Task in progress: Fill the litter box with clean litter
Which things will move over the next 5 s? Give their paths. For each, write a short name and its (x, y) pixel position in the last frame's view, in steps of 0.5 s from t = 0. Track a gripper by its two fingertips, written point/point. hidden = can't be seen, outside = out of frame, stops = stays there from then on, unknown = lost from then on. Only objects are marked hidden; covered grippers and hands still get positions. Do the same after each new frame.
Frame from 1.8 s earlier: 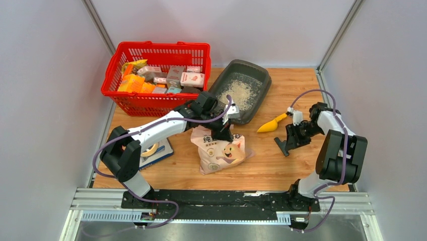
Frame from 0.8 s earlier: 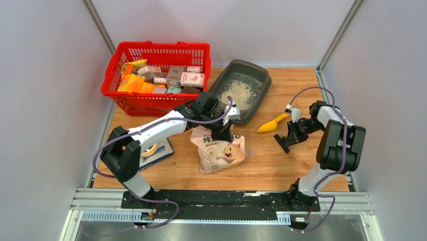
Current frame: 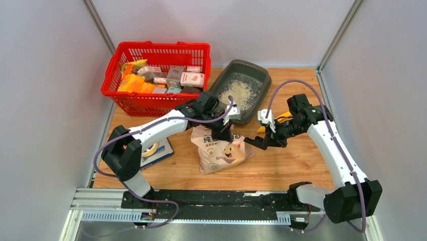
black bag clip: (256, 143) (249, 141) (244, 140) (243, 140) (243, 140) (243, 141) (243, 141) (246, 136) (249, 127) (252, 123) (259, 125)
robot's left gripper: (233, 141)/(233, 141) (233, 141)/(233, 141) (233, 138)/(234, 140) (234, 138)/(234, 141) (234, 140)/(234, 140) (234, 140)/(234, 140) (234, 140)/(234, 140) (234, 138)/(234, 141) (228, 135)/(228, 137) (229, 135)/(229, 136) (236, 128)/(237, 135)
robot's right gripper: (262, 145)/(262, 145) (254, 146)/(254, 146) (251, 143)/(251, 143) (249, 142)/(249, 142) (251, 143)/(254, 135) (247, 144)/(248, 135) (243, 143)/(244, 136) (246, 140)/(246, 139) (250, 124)/(250, 123) (251, 124)/(251, 123) (264, 119)/(264, 118)

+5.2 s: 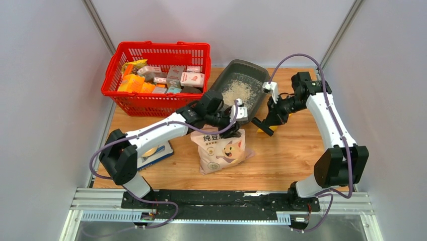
black bag clip: (263, 127) (262, 129) (263, 130) (261, 134) (258, 139) (255, 139) (255, 138) (251, 138) (248, 138) stops
robot's left gripper: (240, 127)/(240, 135) (241, 130)/(241, 138) (241, 134)/(242, 139) (241, 136)/(241, 136) (241, 136)/(241, 136) (241, 135)/(241, 135) (241, 136)/(241, 136) (238, 132)/(239, 135) (228, 134)/(229, 138) (220, 141)/(220, 143) (215, 140)/(215, 142)
robot's right gripper: (264, 125)/(264, 124) (263, 127)/(263, 127) (265, 128)/(265, 127) (261, 133)/(261, 132) (258, 139)/(258, 138) (257, 139)/(257, 138) (256, 136)/(256, 136) (252, 137)/(252, 136) (249, 136)/(249, 135) (248, 138)/(248, 137) (246, 137)/(246, 136)

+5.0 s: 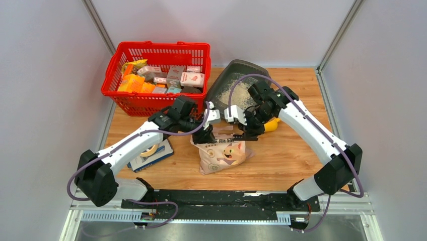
black bag clip: (245, 138) (242, 139) (238, 140) (239, 140) (238, 142) (235, 144) (234, 146) stops
robot's left gripper: (215, 140)/(215, 142) (213, 141)/(213, 142) (211, 141)/(211, 141) (210, 142)/(210, 142) (204, 142)/(206, 148) (201, 140)/(203, 144) (196, 134)/(198, 138) (199, 134)/(202, 142) (206, 142)/(208, 150) (209, 147)/(209, 147) (209, 147)/(209, 147)
robot's right gripper: (246, 137)/(246, 136) (242, 138)/(242, 137) (239, 139)/(239, 138) (240, 139)/(240, 138) (239, 141)/(238, 140) (236, 143)/(235, 142) (234, 145)/(234, 144) stops

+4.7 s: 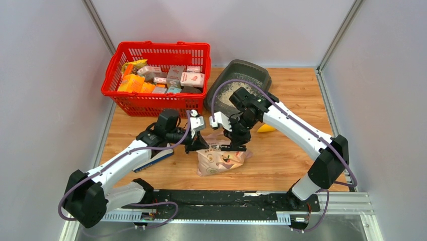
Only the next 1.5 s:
robot's right gripper: (234, 147)/(234, 146) (232, 147)/(232, 146) (232, 148)/(232, 146) (232, 147)/(232, 134)

